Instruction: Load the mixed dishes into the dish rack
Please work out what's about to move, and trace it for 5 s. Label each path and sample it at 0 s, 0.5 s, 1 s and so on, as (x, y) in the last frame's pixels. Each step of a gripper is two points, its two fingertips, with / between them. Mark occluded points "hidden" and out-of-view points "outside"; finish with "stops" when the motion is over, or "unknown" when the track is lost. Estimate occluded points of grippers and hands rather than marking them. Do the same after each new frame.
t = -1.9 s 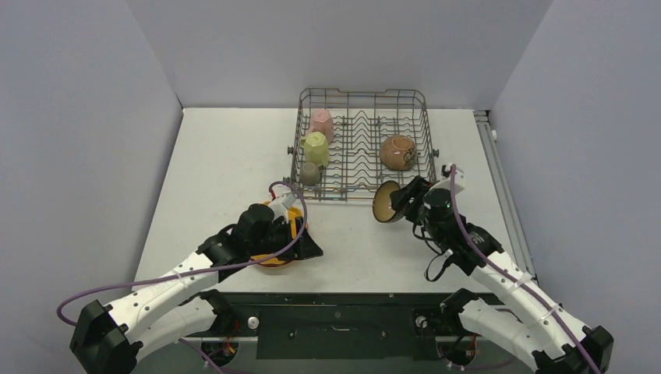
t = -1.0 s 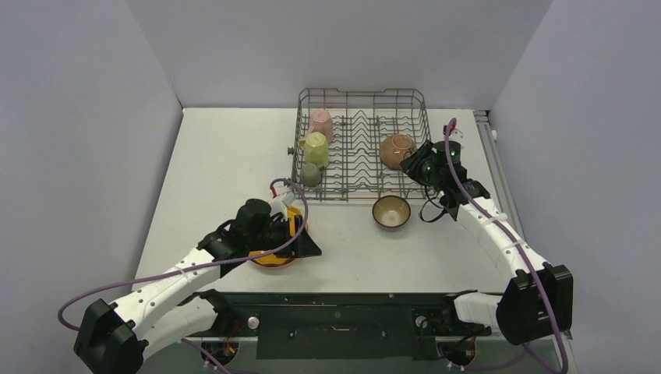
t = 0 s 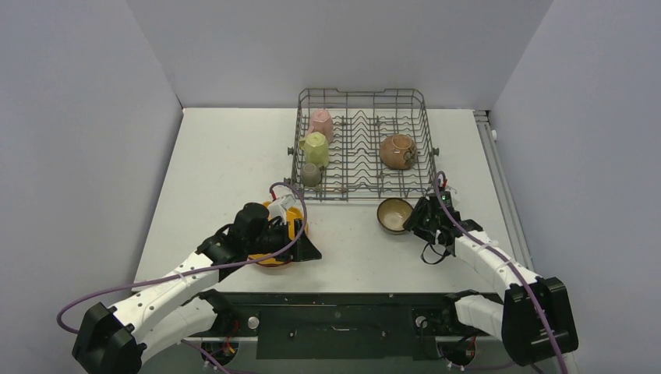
dark bowl with beige interior: (395, 216) (372, 229) (349, 242) (331, 254) (325, 257) (326, 261) (329, 263) (330, 263) (331, 262) (332, 262) (344, 247)
robot's left gripper: (308, 255)/(320, 255) (307, 255)/(320, 256) (310, 250)/(325, 251) (307, 252)/(319, 254) (311, 253)/(311, 253) (315, 260)/(315, 260) (320, 262)/(320, 262) stops
robot's right gripper: (405, 225)/(415, 231) (403, 233)/(403, 234) (368, 240)/(368, 239) (348, 249)/(348, 249) (337, 251)/(347, 248) (346, 256)/(365, 253) (334, 265)/(349, 266) (330, 267)/(342, 270) (330, 264)/(340, 268) (332, 263)/(341, 267) (336, 258)/(347, 262)

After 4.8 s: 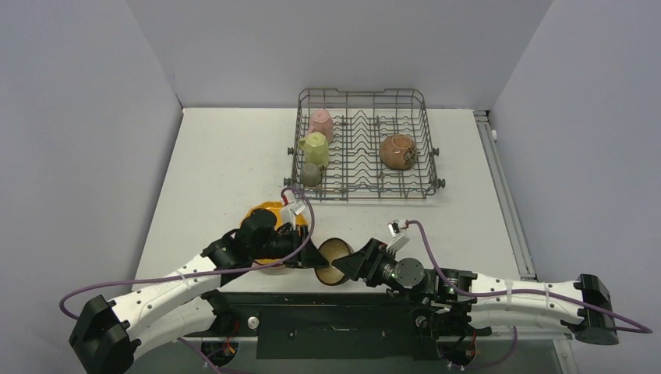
dark bowl with beige interior: (335, 261) (363, 217) (381, 190) hidden hidden (396, 180) stops
robot's left gripper: (324, 262)/(328, 262) (314, 244)/(324, 243) (300, 233)/(311, 233) (298, 237)/(309, 238) (298, 240)/(309, 243) (298, 241)/(309, 244) (298, 242)/(309, 245) (293, 240)/(306, 243) (287, 242)/(303, 244) (254, 234)/(283, 231) (221, 222)/(251, 216)
robot's right gripper: (335, 261)/(345, 265) (349, 234)/(360, 240) (398, 163)/(414, 172) (399, 154)/(417, 152) (397, 173)/(412, 163) (392, 179)/(412, 168) (372, 179)/(397, 173) (371, 205)/(394, 200) (416, 191)/(433, 192) (383, 191)/(402, 194) (315, 227)/(335, 226)

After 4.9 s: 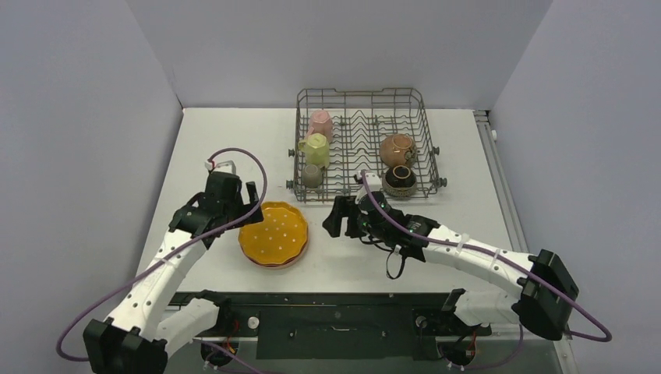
dark bowl with beige interior: (400, 182) (400, 182) (400, 182) (400, 182) (400, 182) (400, 182) (400, 182) (400, 182) (393, 186) (381, 195) (361, 201)
orange dotted plate: (274, 233) (278, 235) (282, 236) (286, 238) (322, 257) (343, 269) stops
pink dotted plate: (275, 237) (278, 238) (282, 239) (286, 241) (321, 259) (343, 271) stops
wire dish rack: (364, 147) (364, 147) (364, 147) (364, 147) (364, 147) (364, 147) (364, 147) (364, 147) (360, 149) (353, 153) (342, 156)
light green mug: (316, 151) (316, 151) (316, 151) (316, 151) (316, 151) (316, 151) (316, 151) (316, 151) (313, 150) (307, 148) (298, 146)
small grey cup: (312, 176) (312, 176) (312, 176) (312, 176) (312, 176) (312, 176) (312, 176) (312, 176) (307, 174) (297, 171) (285, 167)
brown patterned bowl: (399, 151) (399, 151) (399, 151) (399, 151) (399, 151) (399, 151) (399, 151) (399, 151) (395, 156) (389, 164) (377, 173)
robot's left gripper: (227, 221)/(257, 214) (226, 224)/(255, 219) (248, 225)/(265, 221) (262, 223)/(278, 221) (298, 243)/(315, 243) (307, 265)/(329, 268) (297, 233)/(324, 236) (300, 232)/(326, 237) (297, 242)/(320, 249) (291, 245)/(314, 253) (281, 249)/(303, 256)
robot's right gripper: (326, 222)/(345, 221) (302, 234)/(320, 236) (293, 239)/(304, 242) (306, 245)/(315, 250) (346, 264)/(354, 267) (370, 261)/(381, 264) (409, 200)/(428, 206) (441, 165)/(453, 170) (434, 166)/(440, 168) (422, 187)/(423, 188) (363, 215)/(375, 214)

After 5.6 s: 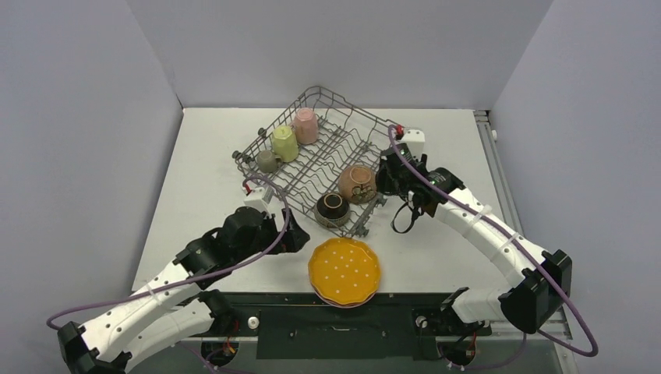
dark bowl with beige interior: (333, 209) (334, 208) (335, 208) (320, 205) (302, 201) stops
pink mug: (306, 125) (306, 125) (306, 124) (316, 122) (329, 120) (334, 120) stops
light green mug: (285, 143) (286, 142) (286, 142) (294, 135) (303, 127) (307, 125) stops
small grey cup: (268, 161) (268, 161) (268, 160) (274, 149) (281, 136) (286, 133) stops
brown patterned bowl: (358, 184) (359, 183) (360, 182) (351, 187) (339, 194) stops
robot's left gripper: (282, 237)/(308, 235) (303, 218)/(323, 208) (323, 210)/(324, 209) (306, 209)/(306, 208) (285, 199)/(286, 199) (279, 193)/(288, 190) (269, 194)/(295, 187) (284, 252)/(308, 253) (297, 280)/(313, 279) (307, 277)/(311, 277) (306, 274)/(306, 274)
robot's right gripper: (385, 180)/(402, 182) (415, 145)/(433, 150) (401, 127)/(417, 128) (393, 135)/(406, 134) (407, 165)/(407, 165) (408, 177)/(415, 178) (409, 165)/(433, 172) (378, 219)/(399, 220) (365, 265)/(382, 263) stops

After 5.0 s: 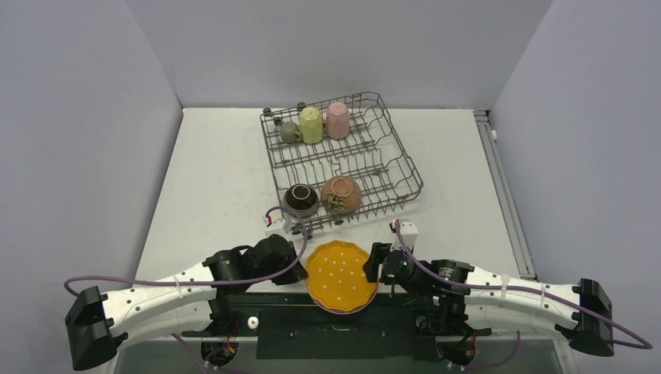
orange dotted plate: (341, 276) (333, 276) (329, 276) (334, 264) (350, 227) (374, 161) (385, 133) (385, 130) (382, 132) hidden hidden
robot's left gripper: (307, 274)/(307, 274) (297, 276)/(297, 276) (295, 281)/(295, 281) (300, 284)/(300, 284) (295, 238)/(312, 238) (291, 234)/(309, 235) (293, 243)/(309, 246) (295, 246)/(310, 248) (295, 246)/(309, 248) (295, 245)/(309, 248) (295, 251)/(310, 252)
robot's right gripper: (365, 266)/(382, 266) (356, 272)/(371, 271) (347, 272)/(354, 272) (355, 267)/(357, 268) (375, 222)/(377, 223) (398, 147)/(400, 148) (403, 114)/(406, 114) (394, 111)/(397, 110) (386, 115)/(388, 114) (383, 125)/(385, 125) (377, 134)/(396, 132)

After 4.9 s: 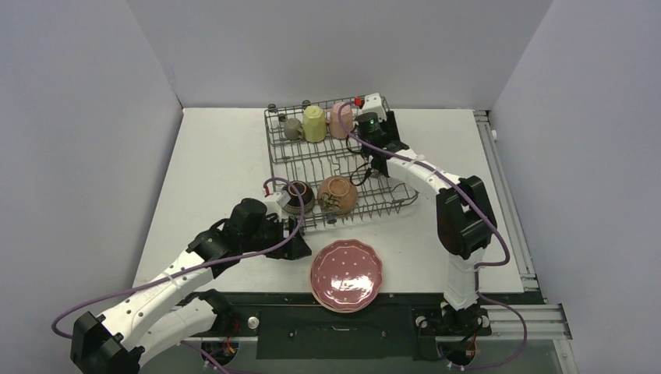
robot's left gripper: (294, 249)/(310, 251) (302, 261)/(317, 262) (311, 273)/(322, 273) (316, 273)/(321, 274) (317, 272)/(321, 272) (317, 273)/(321, 273) (316, 273)/(322, 274) (313, 273)/(322, 274) (314, 274)/(318, 275) (317, 273)/(317, 273) (307, 266)/(307, 266)
robot's right gripper: (378, 134)/(393, 132) (382, 146)/(406, 146) (376, 231)/(389, 231) (374, 256)/(381, 256) (381, 264)/(382, 264) (386, 255)/(387, 254) (383, 257)/(384, 257) (371, 260)/(375, 259) (372, 257)/(377, 256) (377, 263)/(383, 262) (375, 261)/(381, 260)

